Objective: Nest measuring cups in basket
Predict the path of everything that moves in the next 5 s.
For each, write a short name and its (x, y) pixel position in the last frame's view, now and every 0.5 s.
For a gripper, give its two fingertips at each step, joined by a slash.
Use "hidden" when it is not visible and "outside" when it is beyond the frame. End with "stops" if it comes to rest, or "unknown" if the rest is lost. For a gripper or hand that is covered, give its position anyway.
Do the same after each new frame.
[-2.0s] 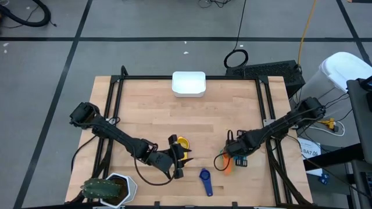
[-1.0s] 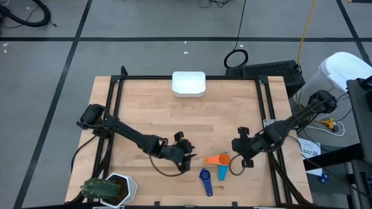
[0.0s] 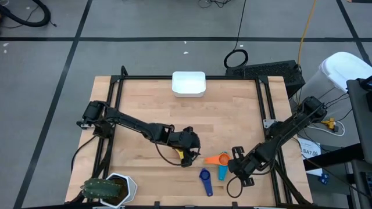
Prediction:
orange measuring cup: (218, 159) (218, 159) (217, 159) (217, 157) (215, 155) (214, 152) stops
teal measuring cup: (223, 166) (223, 166) (223, 166) (221, 165) (219, 162) (217, 160) (217, 160) (216, 158) (215, 157) (214, 155) (212, 152)
robot's left gripper: (200, 147)/(200, 154) (205, 147)/(205, 154) (204, 146)/(204, 152) (206, 148)/(206, 154) (207, 148)/(206, 154) (207, 148)/(206, 154) (210, 135)/(210, 141) (208, 141)/(208, 147) (208, 145)/(207, 151) stops
robot's right gripper: (234, 171)/(234, 171) (232, 174)/(232, 174) (229, 171)/(229, 171) (226, 171)/(226, 171) (222, 167)/(222, 167) (222, 165)/(222, 165) (221, 167)/(221, 167) (221, 168)/(221, 168) (219, 164)/(219, 164) (215, 160)/(215, 160) (214, 157)/(214, 157)

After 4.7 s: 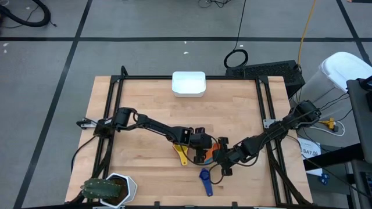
orange measuring cup: (212, 152) (212, 150) (213, 149) (213, 149) (213, 149) (213, 149) (213, 150) (213, 150) (218, 151) (218, 147) (214, 147)
teal measuring cup: (213, 154) (212, 151) (213, 150) (213, 150) (213, 150) (213, 150) (213, 150) (213, 150) (218, 151) (218, 148) (214, 148)
robot's left gripper: (208, 145)/(208, 151) (209, 145)/(208, 151) (207, 144)/(207, 150) (207, 140)/(207, 146) (209, 136)/(209, 143) (209, 137)/(208, 144) (210, 136)/(210, 142) (210, 139)/(210, 146) (208, 142)/(208, 150) (208, 142)/(208, 150) (205, 140)/(205, 147)
robot's right gripper: (214, 158)/(214, 158) (213, 155)/(213, 155) (215, 159)/(215, 159) (223, 149)/(223, 149) (224, 151)/(223, 146) (223, 154)/(223, 145) (222, 156)/(220, 147) (220, 154)/(219, 146) (220, 154)/(219, 145) (220, 150)/(220, 149) (217, 150)/(216, 149)

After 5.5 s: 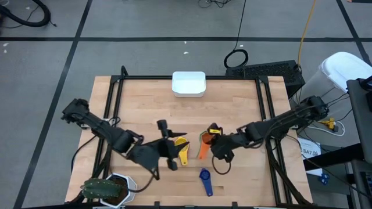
orange measuring cup: (205, 145) (194, 147) (184, 151) (182, 149) (182, 149) stops
teal measuring cup: (205, 145) (194, 148) (184, 151) (182, 150) (182, 149) stops
robot's left gripper: (188, 133)/(190, 141) (176, 135)/(179, 143) (173, 139)/(175, 148) (175, 141)/(177, 150) (175, 142)/(178, 150) (175, 142)/(178, 150) (175, 142)/(178, 150) (175, 143)/(177, 152) (172, 142)/(175, 150) (164, 145)/(167, 153) (159, 153)/(162, 159)
robot's right gripper: (207, 145)/(207, 144) (196, 148)/(195, 148) (188, 150)/(187, 150) (185, 150)/(185, 149) (184, 149)/(184, 149) (186, 151)/(185, 150) (186, 150)/(184, 149) (185, 148)/(181, 144) (188, 146)/(185, 142) (200, 148)/(198, 143) (203, 154)/(201, 149)

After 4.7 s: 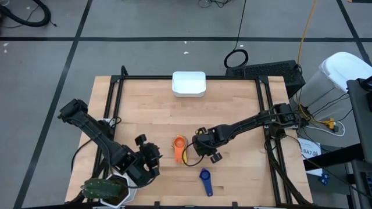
robot's left gripper: (160, 148)/(162, 155) (162, 153)/(165, 159) (164, 150)/(167, 156) (167, 149)/(169, 155) (167, 148)/(170, 153) (167, 149)/(170, 155) (173, 149)/(176, 154) (172, 149)/(174, 155) (173, 147)/(175, 152) (175, 145)/(178, 151) (174, 148)/(176, 154)
robot's right gripper: (204, 151)/(201, 146) (199, 159)/(197, 155) (195, 162)/(192, 157) (191, 160)/(189, 156) (190, 159)/(189, 155) (190, 159)/(188, 155) (188, 160)/(187, 155) stops

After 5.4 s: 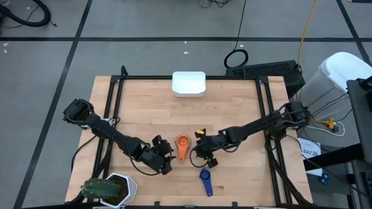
dark blue measuring cup: (206, 182) (206, 182) (206, 182) (206, 182) (206, 182) (206, 180) (206, 173) (199, 162) (188, 148) (184, 146) (183, 146)
robot's right gripper: (195, 156)/(193, 151) (207, 173)/(204, 169) (206, 174)/(203, 169) (203, 174)/(200, 169) (203, 174)/(200, 170) (205, 172)/(202, 168) (201, 167)/(200, 166) (190, 146)/(190, 145) (185, 139)/(185, 139) (183, 139)/(182, 138) (182, 135)/(182, 134)

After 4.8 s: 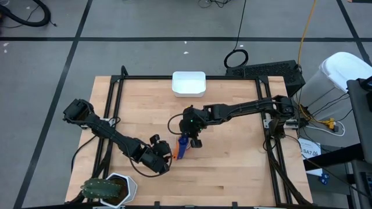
robot's left gripper: (171, 150)/(173, 156) (171, 150)/(173, 156) (171, 151)/(173, 157) (171, 151)/(173, 157) (171, 149)/(173, 155) (169, 139)/(171, 145) (165, 134)/(168, 140) (166, 138)/(166, 138) stops
robot's right gripper: (182, 137)/(182, 137) (183, 135)/(182, 134) (181, 137)/(181, 133) (181, 138)/(180, 131) (196, 141)/(194, 133) (200, 157)/(198, 149) (198, 155)/(198, 153) (197, 155)/(197, 155) (196, 155)/(196, 155) (191, 158)/(191, 158) (183, 159)/(183, 159)

